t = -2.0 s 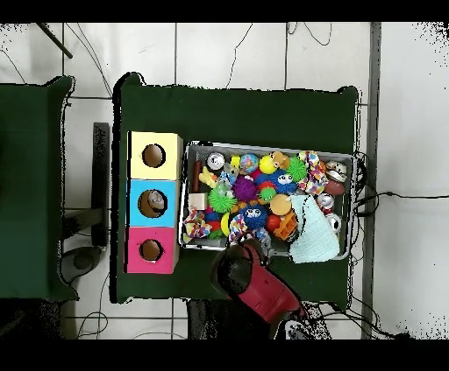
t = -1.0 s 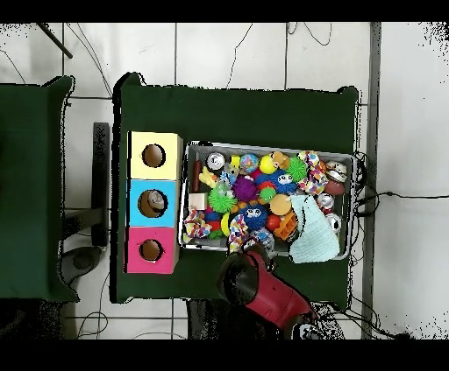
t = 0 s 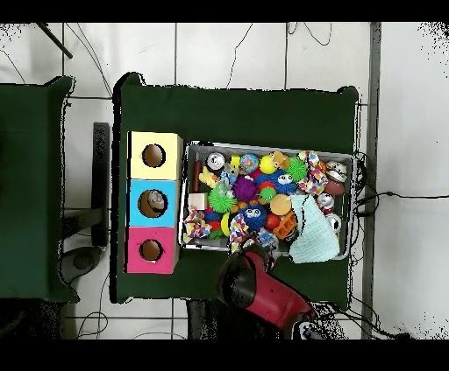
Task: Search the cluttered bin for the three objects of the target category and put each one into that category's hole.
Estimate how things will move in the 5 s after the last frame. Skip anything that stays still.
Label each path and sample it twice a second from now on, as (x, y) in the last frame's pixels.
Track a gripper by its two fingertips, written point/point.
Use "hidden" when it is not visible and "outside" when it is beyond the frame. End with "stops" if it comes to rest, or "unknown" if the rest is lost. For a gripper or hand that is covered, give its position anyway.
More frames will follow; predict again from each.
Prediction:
crumpled polka-dot paper: (238, 233) (238, 233) (237, 233) (235, 232) (234, 233) (232, 235) (233, 239) (235, 243) stops
gripper: (260, 238)/(269, 248) (260, 237)/(269, 247) (260, 237)/(269, 246) (251, 238)/(260, 248) (247, 239)/(256, 249) (243, 246)/(252, 256) (242, 254)/(251, 264) (244, 263)/(253, 274) (266, 248)/(275, 259) (271, 246)/(280, 256) (265, 247)/(273, 257)

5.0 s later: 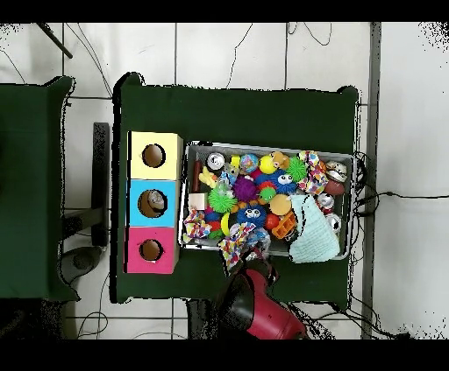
crumpled clear and blue plastic wrapper: (259, 242) (258, 241) (258, 241) (258, 240) (258, 239) (257, 239) (257, 239) (255, 242) (252, 247) (250, 249) (248, 250)
gripper: (264, 247)/(273, 257) (261, 246)/(270, 256) (260, 247)/(269, 256) (260, 247)/(265, 253) (258, 248)/(263, 254) (253, 251)/(256, 254) (253, 252)/(255, 254) (253, 256)/(255, 259) (251, 260)/(254, 263) (248, 260)/(250, 263) (247, 260)/(249, 262)

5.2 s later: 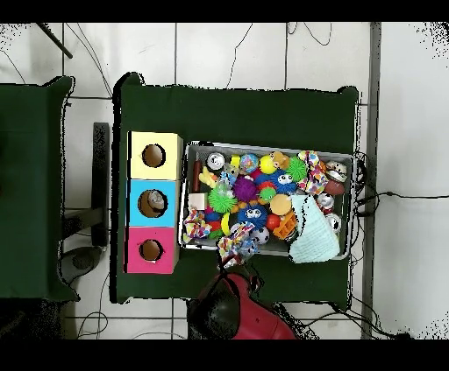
crumpled clear and blue plastic wrapper: (247, 250) (242, 251) (243, 249) (248, 240) (243, 222) (231, 203) (217, 187) (201, 174) (183, 172) (169, 184) (161, 198)
crumpled polka-dot paper: (234, 243) (232, 244) (223, 235) (218, 230) (218, 230) hidden hidden hidden (218, 230) stops
gripper: (246, 260)/(248, 262) (240, 264)/(241, 266) (242, 262)/(243, 264) (247, 251)/(249, 253) (244, 234)/(246, 236) (230, 217)/(232, 218) (218, 199)/(219, 200) (200, 184)/(201, 185) (181, 178)/(181, 178) (168, 185)/(168, 185) (157, 186)/(157, 186)

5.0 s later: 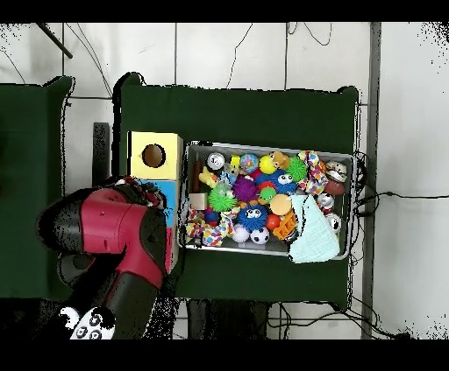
crumpled clear and blue plastic wrapper: (156, 195) (207, 222) (217, 225) stops
gripper: (158, 187)/(158, 187) (157, 186)/(157, 186) (164, 186)/(164, 186) (197, 181)/(197, 181) (214, 183)/(217, 186) (210, 191)/(220, 202) (211, 199)/(220, 210) (207, 207)/(216, 217) (211, 211)/(220, 222) stops

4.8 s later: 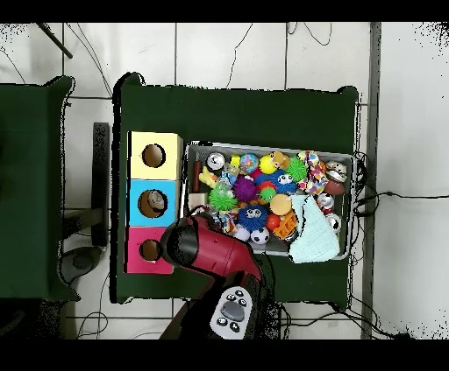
crumpled clear and blue plastic wrapper: (217, 222) (217, 222) (217, 222) (218, 223) (216, 222) (212, 221) (209, 220) (208, 219) (207, 217) (203, 213) (197, 210)
gripper: (212, 212)/(221, 223) (209, 217)/(218, 228) (210, 218)/(219, 229) (217, 213)/(226, 223) (219, 215)/(228, 225) (209, 222)/(218, 233) (206, 222)/(215, 232) (207, 223)/(213, 231) (209, 224)/(210, 225) (207, 221)/(208, 223) (201, 220)/(203, 221)

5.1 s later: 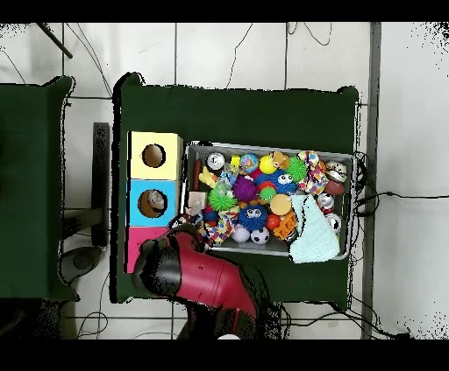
crumpled clear and blue plastic wrapper: (195, 210) (184, 214) (179, 214) (182, 213) (180, 213) (174, 212) (167, 213) (162, 209) (160, 206) (163, 200) (166, 192)
gripper: (200, 221)/(202, 222) (187, 226)/(189, 228) (181, 224)/(183, 225) (185, 223)/(186, 225) (180, 219)/(182, 221) (173, 221)/(175, 222) (169, 222)/(171, 223) (160, 219)/(162, 220) (158, 215)/(160, 216) (161, 210)/(163, 211) (167, 200)/(169, 201)

